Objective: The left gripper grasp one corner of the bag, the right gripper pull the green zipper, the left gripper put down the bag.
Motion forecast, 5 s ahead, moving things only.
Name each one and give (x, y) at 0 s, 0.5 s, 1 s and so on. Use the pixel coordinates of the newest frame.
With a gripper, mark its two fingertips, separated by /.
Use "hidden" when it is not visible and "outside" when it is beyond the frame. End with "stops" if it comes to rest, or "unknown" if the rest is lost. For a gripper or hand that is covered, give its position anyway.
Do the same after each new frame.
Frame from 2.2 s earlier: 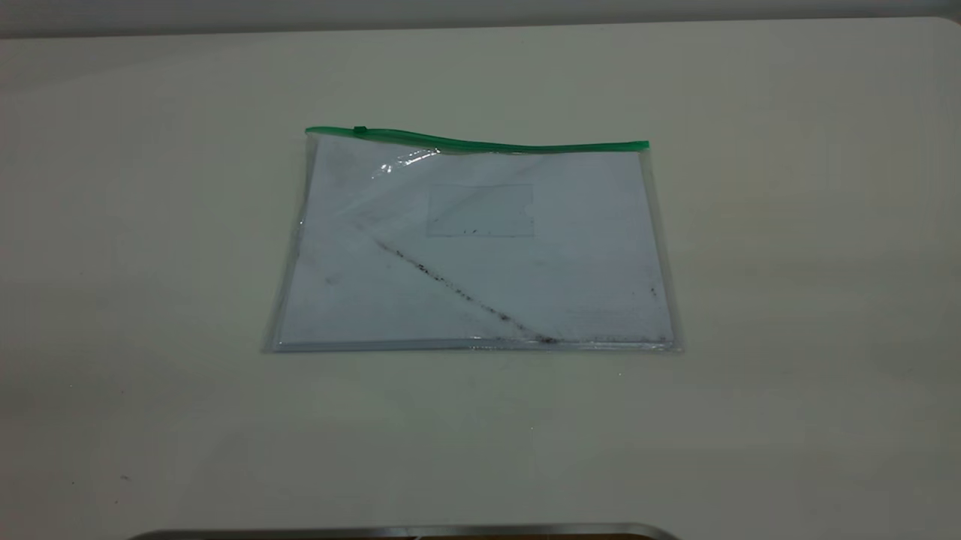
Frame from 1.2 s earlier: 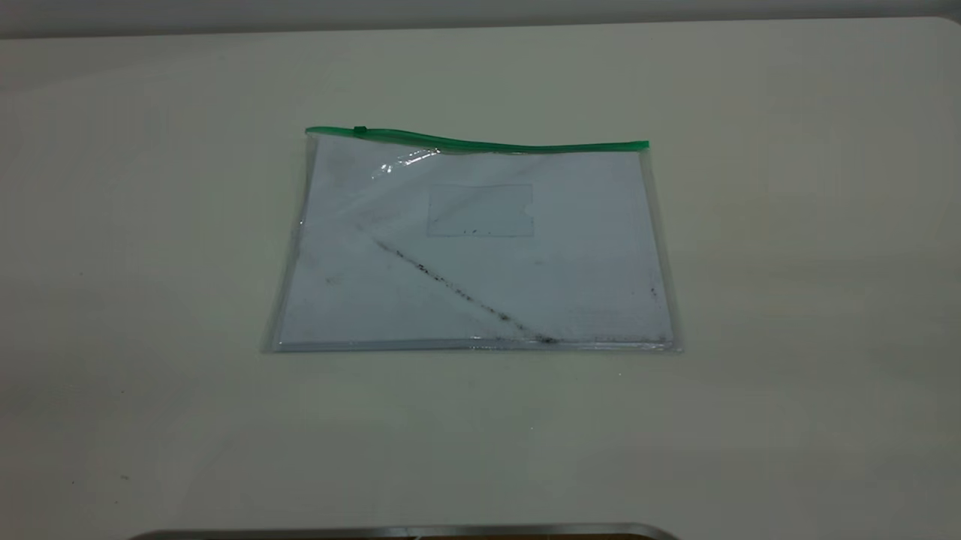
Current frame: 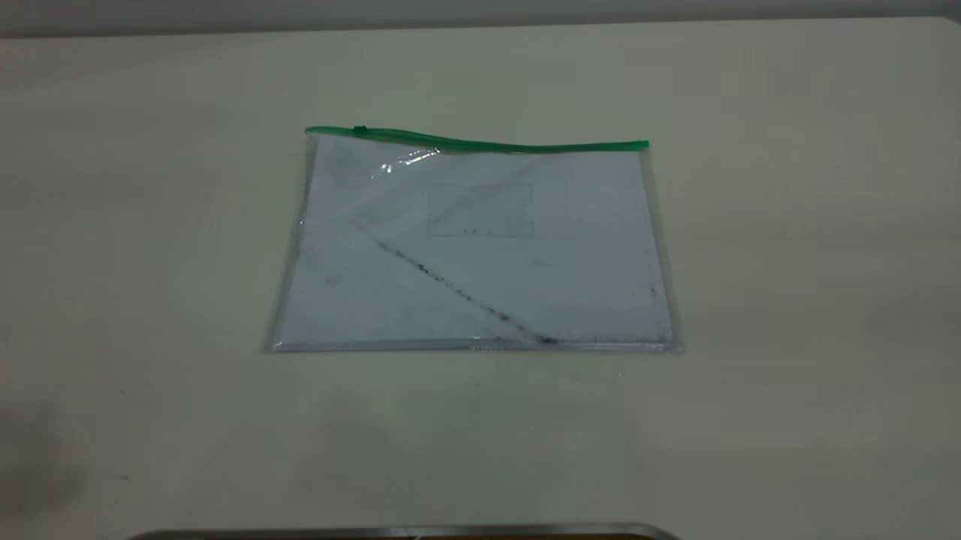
clear plastic bag with green zipper: (475, 246) (475, 246) (475, 246) (475, 246) (475, 246) (476, 245) (466, 240) (456, 235) (488, 261) (534, 276) (556, 281)
robot's left gripper: outside outside (230, 86)/(278, 73) (281, 131)/(322, 120) (300, 150)/(337, 141) (335, 153)/(367, 142) (354, 144)/(357, 144) (369, 106)/(369, 108) (437, 96)/(435, 99) (520, 105)/(518, 109) (571, 96)/(569, 101)
robot's right gripper: outside outside outside outside outside outside outside outside (746, 10)/outside (597, 111)/(638, 81) (550, 94)/(588, 64)

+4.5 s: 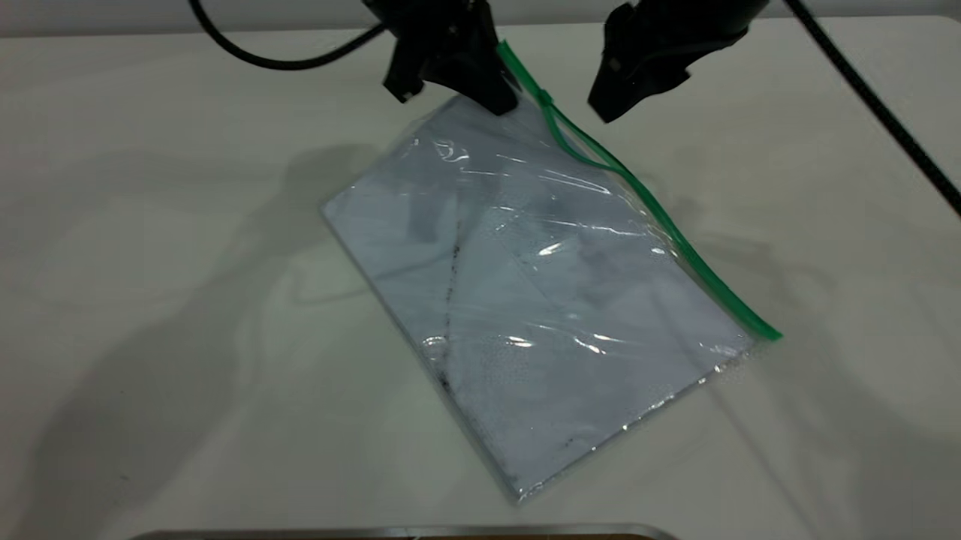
clear plastic bag with green zipper: (533, 276) (556, 281) (578, 286) (596, 289) (596, 289) (597, 283) (581, 259) (549, 250) (520, 259) (496, 260) (485, 262)
robot's left gripper: (518, 105)/(516, 109) (570, 96)/(569, 100) (574, 101)/(572, 106) (574, 101)/(572, 106) (574, 101)/(572, 106) (573, 96)/(572, 101) (536, 64)/(536, 68) (464, 69)/(463, 72) (423, 111)/(422, 114) (421, 113)/(420, 117) (407, 85)/(411, 113)
robot's right gripper: (600, 109)/(640, 80) (551, 95)/(589, 65) (549, 67)/(589, 36) (554, 90)/(593, 59) (565, 103)/(584, 88) (595, 97)/(598, 95) (625, 111)/(627, 110) (711, 182)/(713, 181) (775, 217)/(778, 216) (784, 213)/(793, 209) (762, 205)/(806, 183)

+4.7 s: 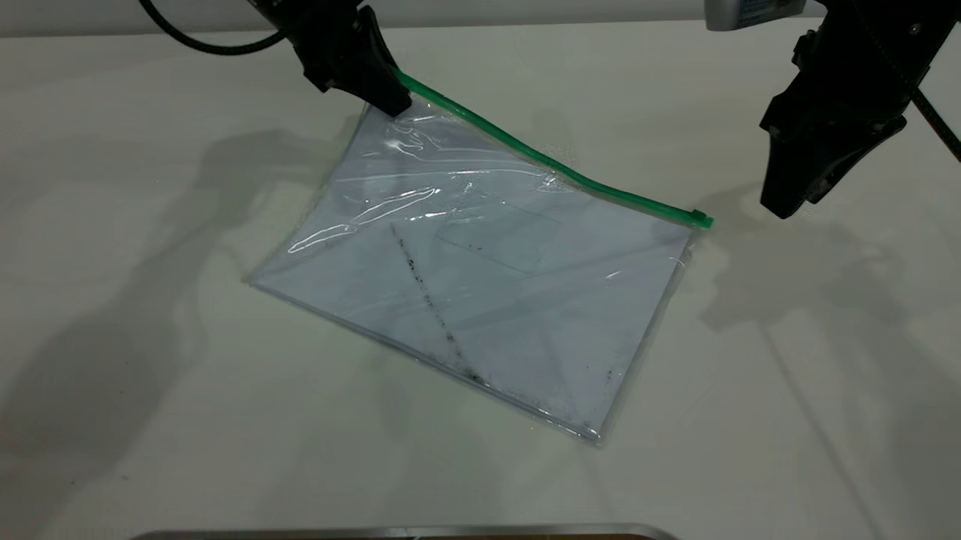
robot's left gripper: (407, 101)/(407, 111) (396, 8)/(411, 41) outside outside outside outside outside outside outside outside outside
robot's right gripper: (776, 211)/(803, 198) (746, 148)/(792, 126) outside outside outside outside outside outside stops

